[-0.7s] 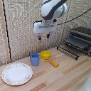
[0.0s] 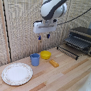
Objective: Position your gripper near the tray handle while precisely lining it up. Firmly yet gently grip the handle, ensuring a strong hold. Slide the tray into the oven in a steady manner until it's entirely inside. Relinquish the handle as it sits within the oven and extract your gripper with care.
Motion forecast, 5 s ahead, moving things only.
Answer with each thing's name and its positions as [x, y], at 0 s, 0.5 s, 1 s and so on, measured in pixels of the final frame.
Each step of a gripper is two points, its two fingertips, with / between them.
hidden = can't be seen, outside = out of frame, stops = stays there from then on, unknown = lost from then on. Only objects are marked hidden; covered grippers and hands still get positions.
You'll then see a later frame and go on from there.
gripper: [48, 38]/[40, 39] [48, 38]/[40, 39] [51, 37]/[43, 39] [57, 36]/[50, 40] [61, 35]/[54, 40] [63, 37]/[57, 43] [65, 39]/[61, 45] [68, 40]/[64, 46] [71, 40]/[67, 46] [75, 40]/[71, 46] [77, 41]/[73, 47]

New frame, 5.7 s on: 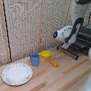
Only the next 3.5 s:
gray ridged metal oven tray: [80, 41] [81, 41] [81, 41] [81, 41] [82, 40] [83, 40] [86, 39] [86, 39]
gripper: [78, 41]/[75, 44] [77, 42]/[76, 43] [78, 42]/[77, 43] [78, 42]/[77, 43] [79, 42]/[78, 43] [79, 42]/[78, 43] [82, 41]/[82, 43] [83, 41]/[83, 42]

